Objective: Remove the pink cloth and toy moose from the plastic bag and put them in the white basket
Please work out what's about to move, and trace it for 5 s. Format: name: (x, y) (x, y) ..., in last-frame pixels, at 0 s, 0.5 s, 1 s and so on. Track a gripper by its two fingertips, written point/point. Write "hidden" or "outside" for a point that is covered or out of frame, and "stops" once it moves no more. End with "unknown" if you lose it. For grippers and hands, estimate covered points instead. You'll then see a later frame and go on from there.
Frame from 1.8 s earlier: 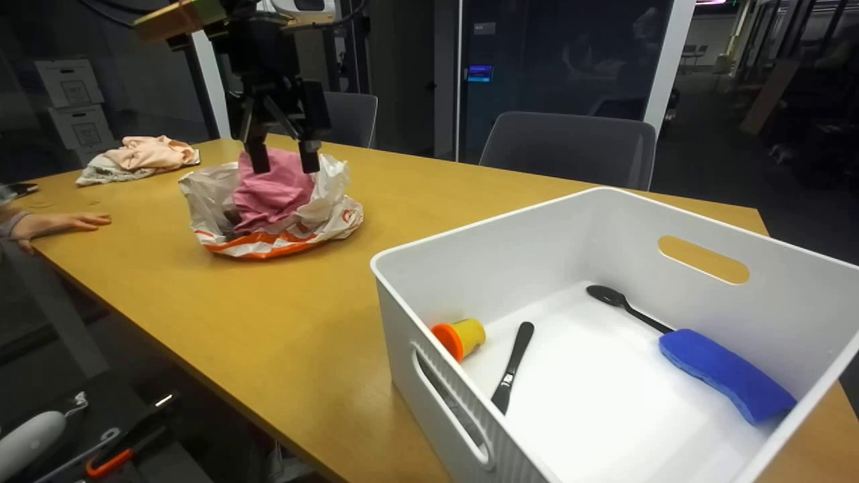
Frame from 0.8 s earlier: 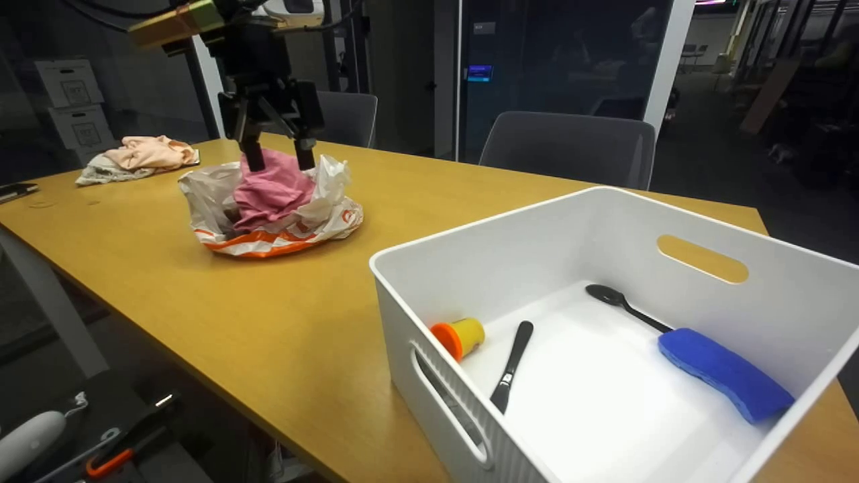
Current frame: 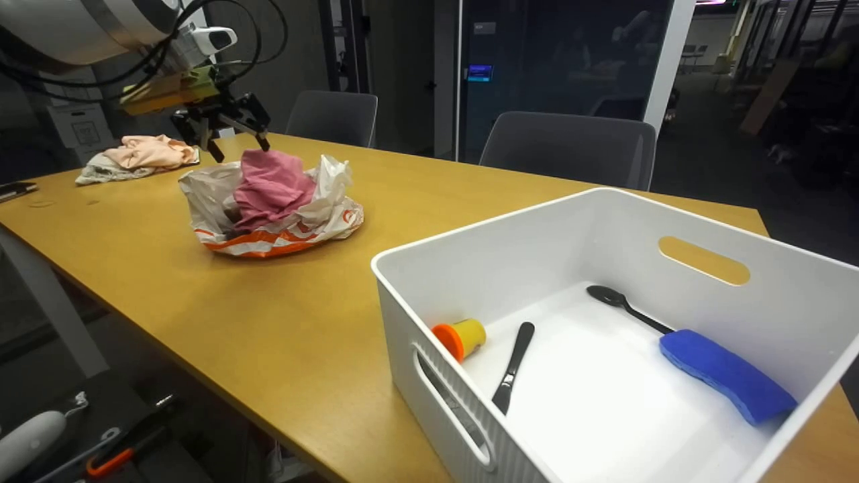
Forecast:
pink cloth: (274, 190) (274, 190) (302, 155) (333, 117) (390, 78) (474, 72) (527, 171) (552, 369) (557, 409) stops
gripper: (264, 150)/(222, 160) (283, 175)/(249, 184) (266, 174)/(255, 176) (322, 115)/(318, 116) (404, 14)/(399, 18) outside (548, 37)/(540, 51) (508, 150)/(482, 190) (391, 78)/(369, 118) (270, 100)/(245, 119) (276, 143)/(240, 155)

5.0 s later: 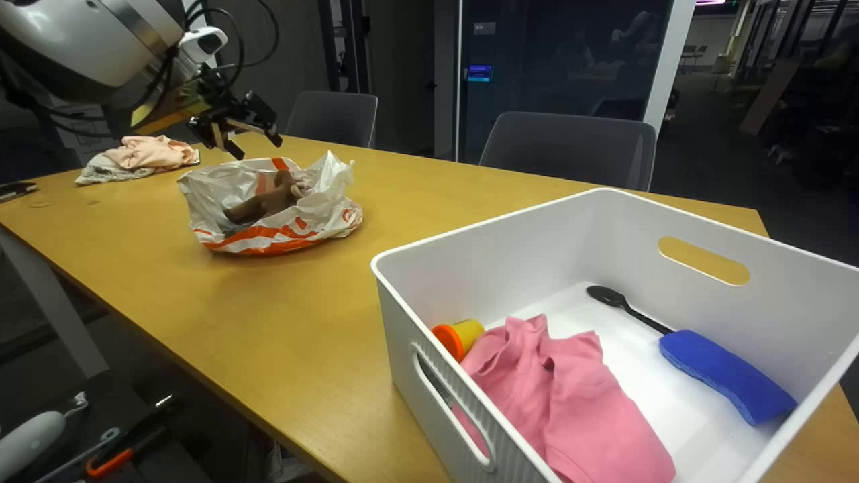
brown toy moose: (267, 201) (267, 201) (269, 201) (270, 202) (270, 205) (275, 201) (305, 168) (356, 120) (402, 107) (456, 104) (508, 218)
white and orange plastic bag: (271, 209) (271, 209) (273, 209) (274, 209) (277, 209) (280, 207) (303, 195) (345, 182) (387, 184) (416, 185) (416, 185)
gripper: (276, 143)/(240, 155) (294, 178)/(254, 191) (268, 189)/(225, 201) (289, 189)/(250, 208) (275, 199)/(249, 214) (270, 201)/(264, 205) (295, 159)/(292, 161) (352, 89)/(350, 93) (387, 100)/(383, 103) (461, 74)/(456, 79) (513, 142)/(506, 148)

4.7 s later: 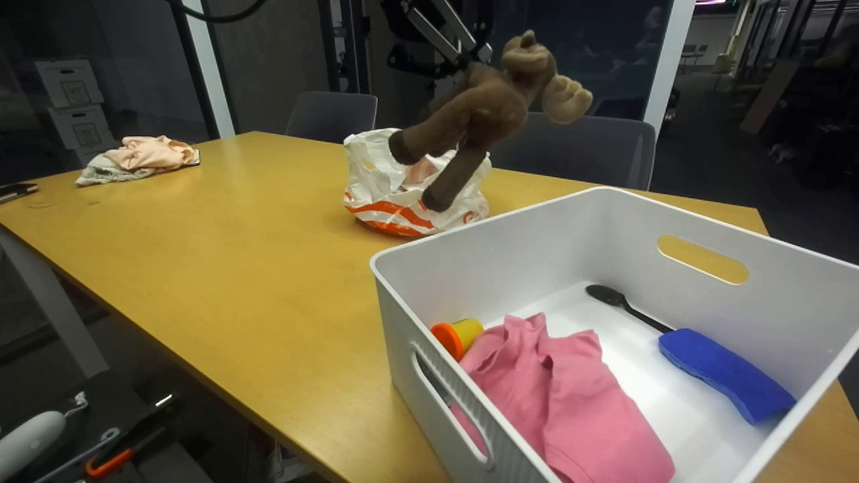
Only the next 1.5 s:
brown toy moose: (490, 111) (523, 312) (520, 343) (518, 342)
gripper: (497, 91)/(491, 97) (519, 173)/(492, 194) (492, 157)/(435, 196) (407, 60)/(352, 89)

